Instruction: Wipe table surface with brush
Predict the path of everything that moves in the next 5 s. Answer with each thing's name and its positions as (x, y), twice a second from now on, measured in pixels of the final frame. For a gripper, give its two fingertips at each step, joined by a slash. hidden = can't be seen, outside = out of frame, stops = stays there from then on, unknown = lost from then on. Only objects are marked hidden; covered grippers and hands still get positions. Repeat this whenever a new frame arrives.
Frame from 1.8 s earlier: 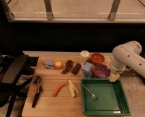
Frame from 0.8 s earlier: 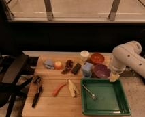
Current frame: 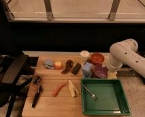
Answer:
robot's right gripper: (109, 80)/(103, 67) (100, 77)/(88, 68) (90, 76)/(76, 70) (87, 75)/(73, 70) (72, 74)/(58, 72) (61, 76)/(48, 76) (61, 77)/(47, 77) (53, 80)/(39, 82) (48, 85)/(35, 88) (46, 88)/(33, 91) (46, 91)/(33, 94)

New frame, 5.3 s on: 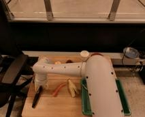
black-handled dish brush: (37, 91) (41, 92) (46, 92) (50, 91) (54, 90) (50, 89) (45, 90) (48, 95) (51, 95) (48, 94) (47, 93)
red chili pepper: (58, 89) (58, 89) (58, 89) (59, 88) (60, 86) (61, 83) (62, 81) stops
robot's right gripper: (44, 91)/(36, 93) (42, 91)/(41, 92) (48, 91)/(47, 91) (52, 93)/(51, 93) (56, 91)/(55, 92) (56, 86)/(55, 86) (47, 90)/(46, 90) (49, 97)/(48, 97) (56, 92)/(55, 92) (51, 86)/(50, 87) (48, 95)/(47, 95)

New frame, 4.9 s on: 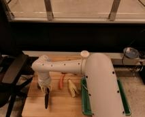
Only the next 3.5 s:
black-handled dish brush: (45, 93) (54, 95) (56, 86) (47, 84) (48, 93) (53, 94) (52, 83) (45, 85)
robot's right gripper: (47, 93)/(46, 93) (56, 96)/(55, 96) (59, 87)/(58, 87) (50, 84)/(49, 84) (49, 92)/(48, 93) (55, 93)/(54, 94) (55, 84)/(54, 84) (48, 86)/(47, 86)

